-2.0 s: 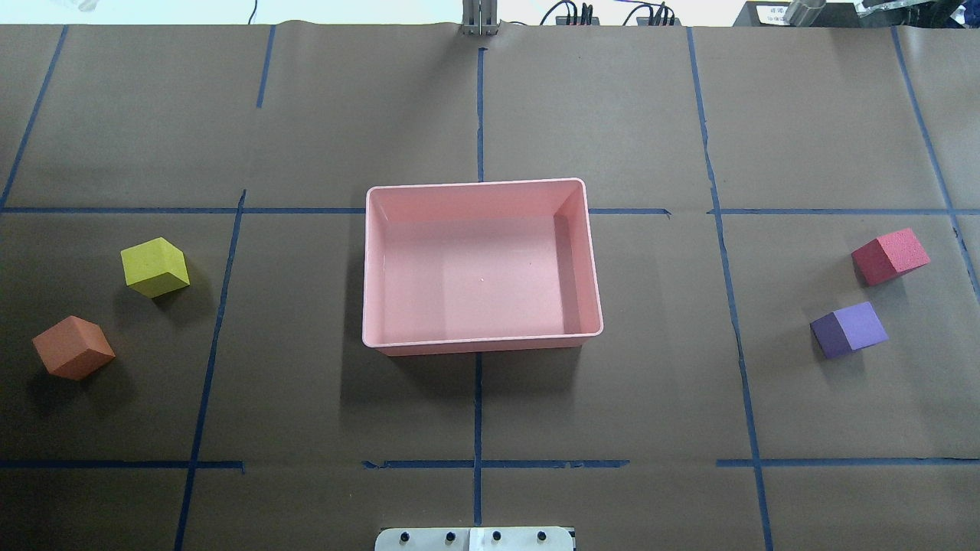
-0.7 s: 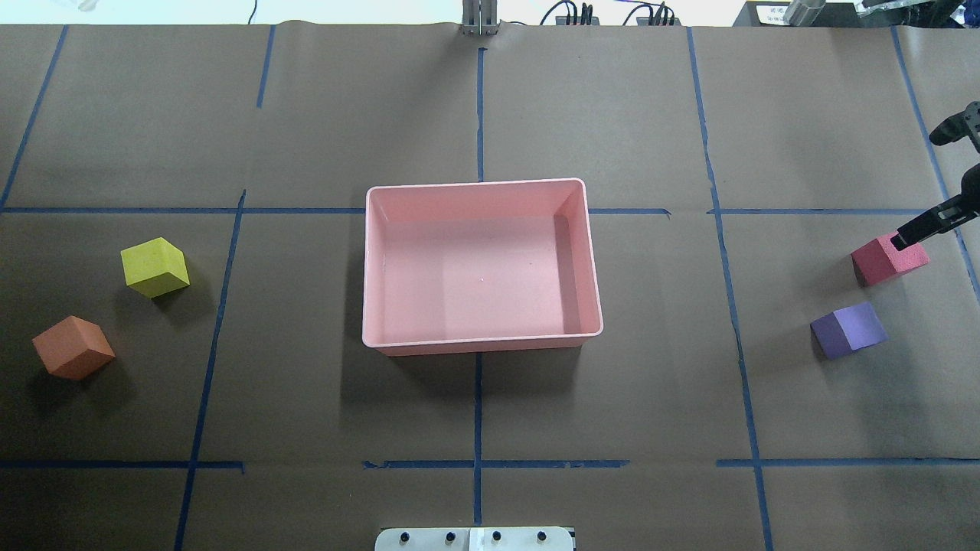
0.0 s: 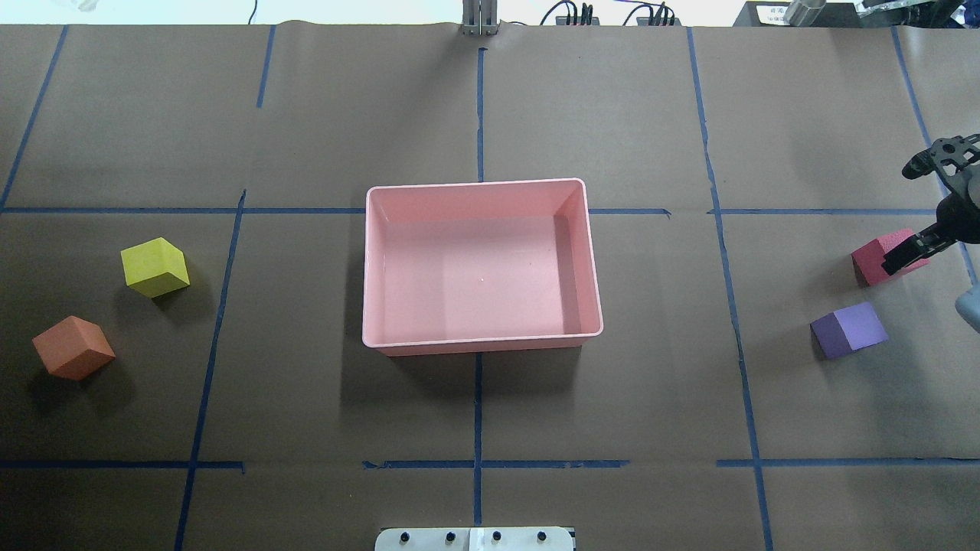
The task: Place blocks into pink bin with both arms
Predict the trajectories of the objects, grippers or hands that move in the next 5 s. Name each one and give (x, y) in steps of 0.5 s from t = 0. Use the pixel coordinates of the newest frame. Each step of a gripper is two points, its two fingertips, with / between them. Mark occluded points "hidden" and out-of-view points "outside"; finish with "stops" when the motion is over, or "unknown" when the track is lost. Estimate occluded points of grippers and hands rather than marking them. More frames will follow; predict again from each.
red block: (890, 256) (884, 256) (838, 235) (769, 202) (549, 237) (470, 271) (415, 285) stops
robot's left gripper: outside outside outside outside outside outside outside (42, 247)/(105, 225) (106, 256)/(165, 234) (123, 282)/(181, 264) (138, 287)/(178, 275)
robot's right gripper: (885, 274)/(931, 252) (871, 270)/(905, 254) (825, 233)/(857, 221) (681, 203)/(718, 201) (516, 239)/(559, 245) (446, 271)/(512, 282) (493, 227)/(561, 229) (623, 164)/(686, 152) (722, 132)/(781, 113) (731, 135)/(790, 116) (734, 138)/(792, 119)

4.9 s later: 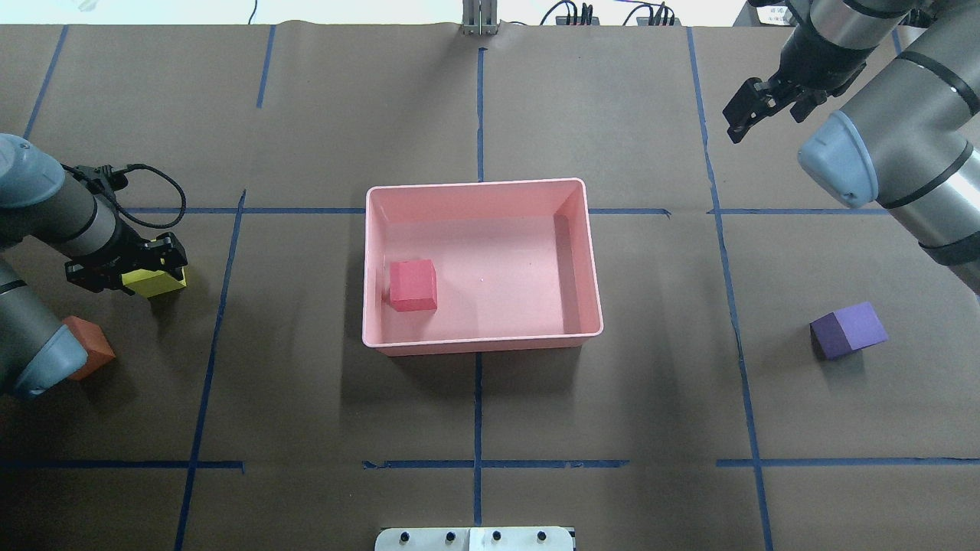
yellow block: (153, 269) (155, 259) (220, 171) (307, 157) (440, 213) (499, 263) stops
purple block: (848, 329) (848, 329) (848, 329) (848, 329) (848, 329) (848, 329) (848, 329) (848, 329) (838, 323) (789, 293) (712, 253)
robot's left gripper: (133, 288)/(180, 274) (153, 248)/(186, 237) (223, 175)/(257, 164) (337, 168)/(372, 153) (411, 238)/(459, 223) (417, 264)/(479, 248) (416, 265)/(479, 249) (412, 267)/(474, 251) (404, 270)/(466, 257) (330, 259)/(396, 261) (186, 220)/(250, 241)
robot's right gripper: (734, 138)/(792, 119) (738, 142)/(796, 122) (793, 172)/(848, 151) (875, 215)/(924, 193) (925, 268)/(972, 244) (870, 302)/(920, 284) (834, 327)/(884, 309) (830, 347)/(879, 328) (827, 346)/(859, 333) (787, 324)/(821, 313) (684, 266)/(724, 261)

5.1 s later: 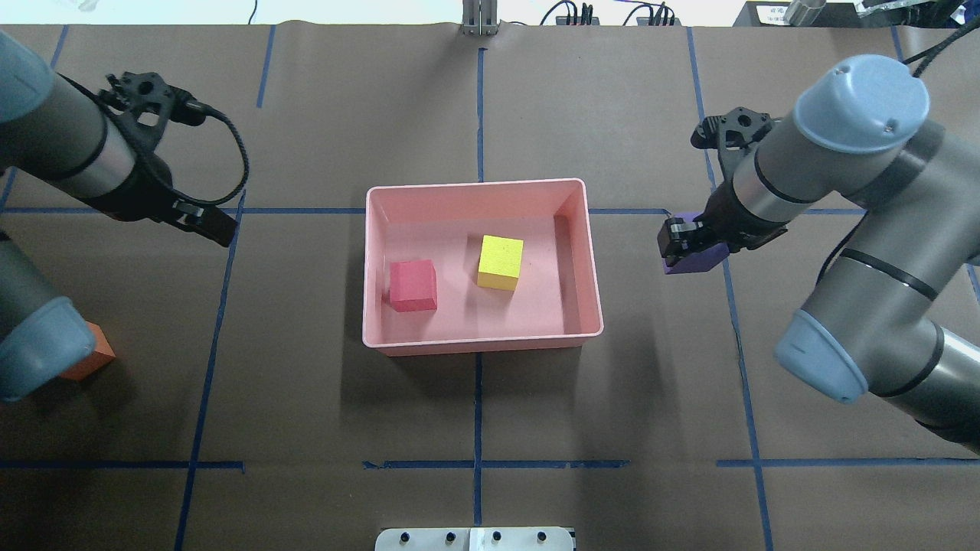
purple block: (695, 245) (572, 272) (531, 312) stops
orange block: (73, 347) (73, 347) (73, 347) (73, 347) (73, 347) (73, 347) (74, 348) (77, 349) (81, 351) (91, 349) (114, 318)
robot's left gripper: (160, 216)/(222, 239) (32, 230)/(90, 261) outside/(42, 305) (19, 282)/(60, 318) (53, 305)/(84, 344) (62, 320)/(91, 360) (58, 324)/(88, 363) (56, 329)/(86, 367) (64, 340)/(92, 377) (83, 347)/(101, 372) (123, 288)/(149, 308)
robot's right gripper: (664, 260)/(704, 257) (545, 276)/(590, 281) (502, 294)/(569, 306) (523, 303)/(593, 310) (534, 304)/(603, 312) (538, 306)/(607, 312) (540, 305)/(609, 312) (543, 305)/(612, 311) (546, 306)/(615, 312) (548, 299)/(617, 306) (585, 258)/(656, 257)

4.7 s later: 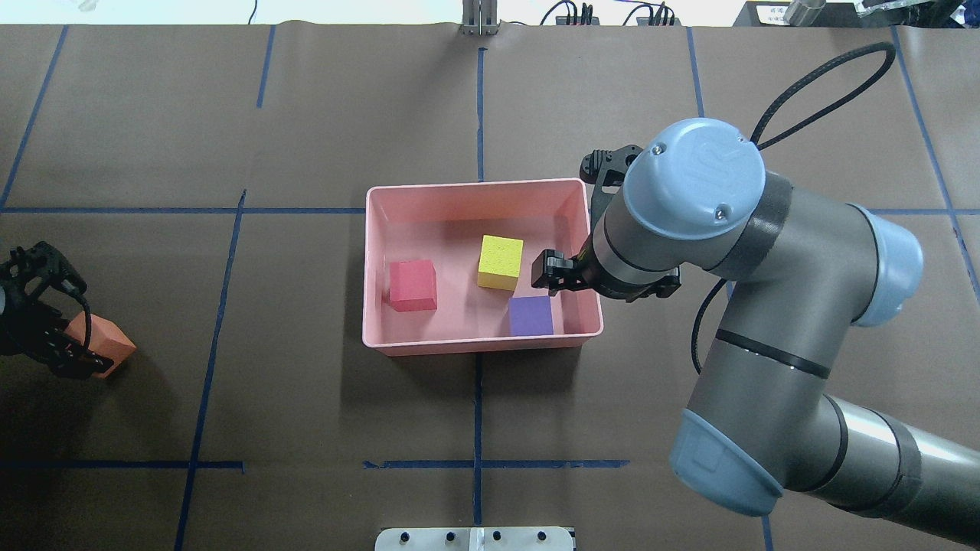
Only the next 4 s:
orange block: (96, 346) (131, 292) (314, 218) (454, 305) (478, 305) stops
robot's left gripper: (94, 331)/(115, 354) (171, 247)/(201, 263) (306, 222)/(346, 230) (401, 274)/(462, 279) (320, 265)/(383, 282) (149, 210)/(206, 239) outside outside outside
robot's right gripper: (559, 281)/(629, 285) (633, 234)/(702, 227) (788, 200)/(849, 178) (923, 207)/(977, 177) outside outside outside outside outside

